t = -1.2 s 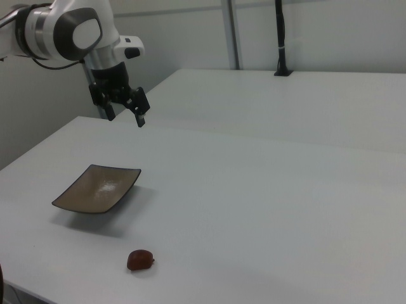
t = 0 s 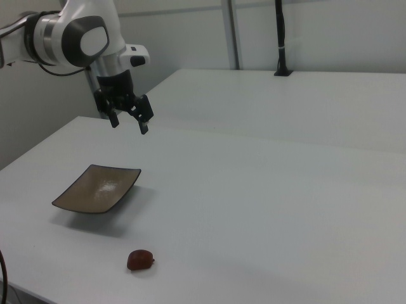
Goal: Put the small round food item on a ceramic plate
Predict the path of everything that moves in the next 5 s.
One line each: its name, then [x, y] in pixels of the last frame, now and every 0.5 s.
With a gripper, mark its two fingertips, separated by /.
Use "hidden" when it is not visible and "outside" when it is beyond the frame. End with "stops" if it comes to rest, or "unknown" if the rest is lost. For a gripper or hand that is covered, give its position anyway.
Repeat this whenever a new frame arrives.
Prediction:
small round reddish-brown food item: [140, 260] [140, 260] [140, 260] [140, 260] [140, 260] [140, 260] [140, 260] [140, 260] [140, 252] [142, 234] [137, 213]
gripper: [144, 133]/[118, 127] [160, 139]/[134, 134] [172, 153]/[146, 148] [173, 186]/[152, 175] [165, 227]/[147, 211] [161, 248]/[147, 230] [151, 258]/[138, 239] [146, 266]/[135, 249] [142, 266]/[138, 259] [142, 256]/[139, 251] [148, 210]/[144, 206]

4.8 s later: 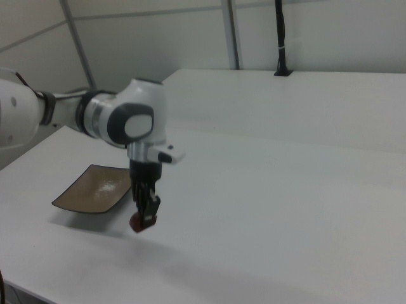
small round reddish-brown food item: [143, 221] [126, 196] [109, 172] [104, 175] [101, 184] [100, 188] stops
gripper: [146, 229]/[143, 224] [138, 179]/[133, 175] [113, 171]/[107, 169] [106, 177]/[100, 176] [106, 187]/[100, 185] [105, 190]/[97, 188] [111, 182]/[91, 176] [120, 154]/[101, 147] [144, 128]/[121, 119] [168, 124]/[140, 118] [169, 122]/[137, 120]

